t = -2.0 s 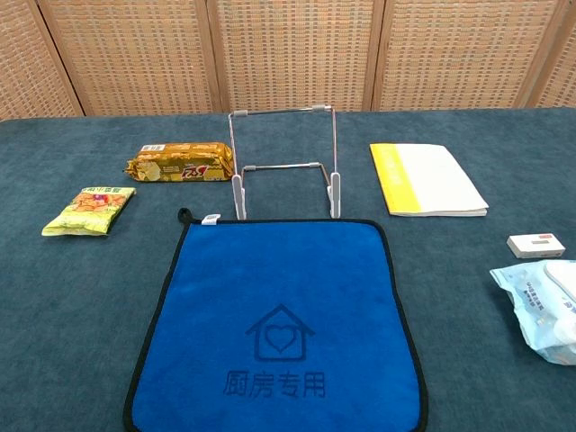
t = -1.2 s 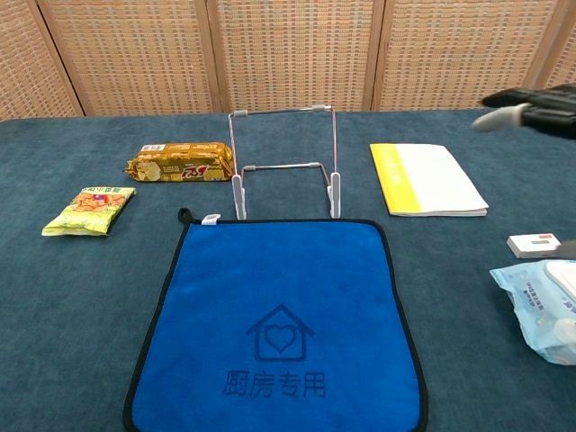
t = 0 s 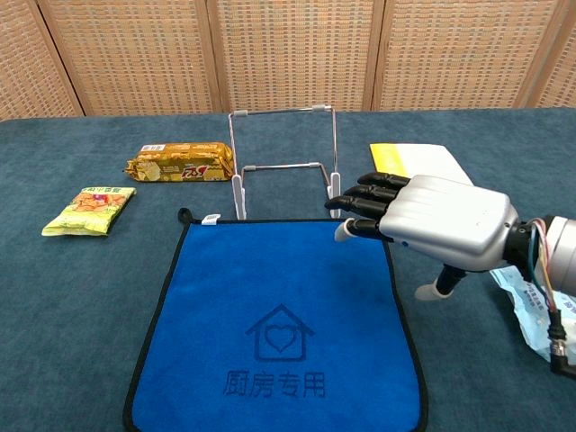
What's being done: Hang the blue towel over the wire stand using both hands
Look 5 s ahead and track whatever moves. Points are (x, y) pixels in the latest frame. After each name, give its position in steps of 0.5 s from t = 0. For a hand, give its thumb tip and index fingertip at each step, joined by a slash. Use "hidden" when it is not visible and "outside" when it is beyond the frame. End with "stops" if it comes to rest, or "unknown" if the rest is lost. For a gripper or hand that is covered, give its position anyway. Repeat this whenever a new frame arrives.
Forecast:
left robot hand: outside outside outside outside outside outside outside (51, 262)/(134, 178) (112, 288)/(187, 212) (151, 303)/(221, 233) (171, 311)/(236, 246)
right robot hand: (418, 294)/(338, 239) (426, 309)/(347, 255) (410, 311)/(332, 255) (397, 309)/(322, 251) (370, 288)/(320, 254) (366, 290)/(352, 280) (366, 289)/(354, 280) (368, 274)/(355, 265) (369, 275)/(356, 266) stops

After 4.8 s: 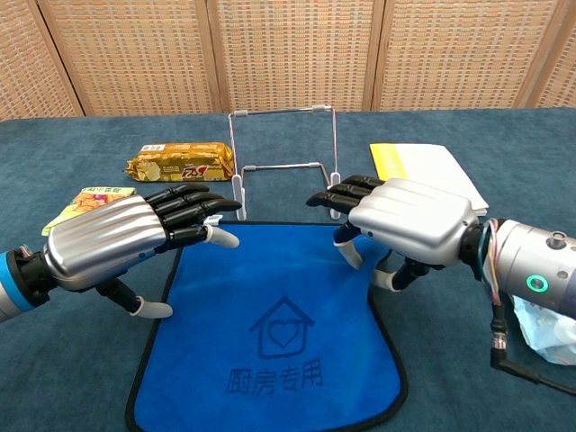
blue towel: (275, 322) (278, 321) (280, 321) (282, 321) (284, 320) (286, 309) (282, 250) (280, 178) (281, 128) (278, 66) (280, 66)
left robot hand: (170, 311)/(237, 243) (173, 310)/(234, 251) (181, 309)/(238, 260) (193, 299)/(236, 266) (200, 290)/(221, 275) (199, 270)/(210, 263) (186, 210)/(198, 198) (179, 132)/(192, 115) (192, 72)/(203, 54) (203, 8)/(211, 0) (197, 16)/(203, 0)
right robot hand: (372, 276)/(359, 267) (374, 275)/(361, 265) (377, 276)/(365, 266) (379, 276)/(367, 266) (380, 275)/(368, 265) (380, 258)/(367, 247) (376, 197)/(362, 183) (371, 119)/(356, 102) (364, 67)/(352, 50) (347, 4)/(339, 0) (353, 13)/(346, 0)

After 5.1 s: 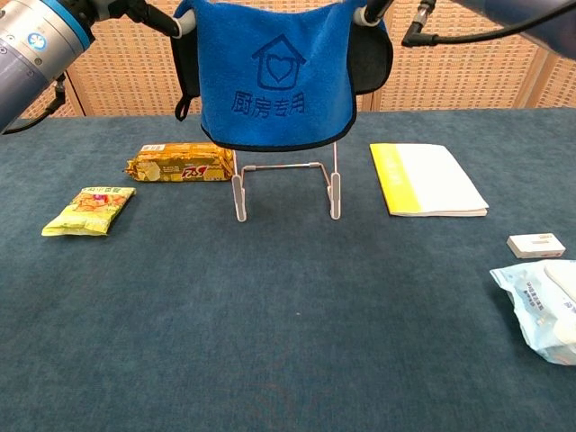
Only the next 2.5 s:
blue towel: (280, 66) (278, 111) (278, 136) (290, 149) (292, 155) (292, 155)
left robot hand: (196, 18)/(202, 0) (188, 71)/(195, 56) (186, 99)/(191, 85) (190, 115)/(209, 44) (174, 117)/(189, 10) (90, 121)/(88, 1)
right robot hand: (355, 15)/(347, 0) (359, 75)/(350, 61) (363, 105)/(354, 92) (366, 116)/(339, 60) (385, 113)/(354, 31) (481, 101)/(464, 0)

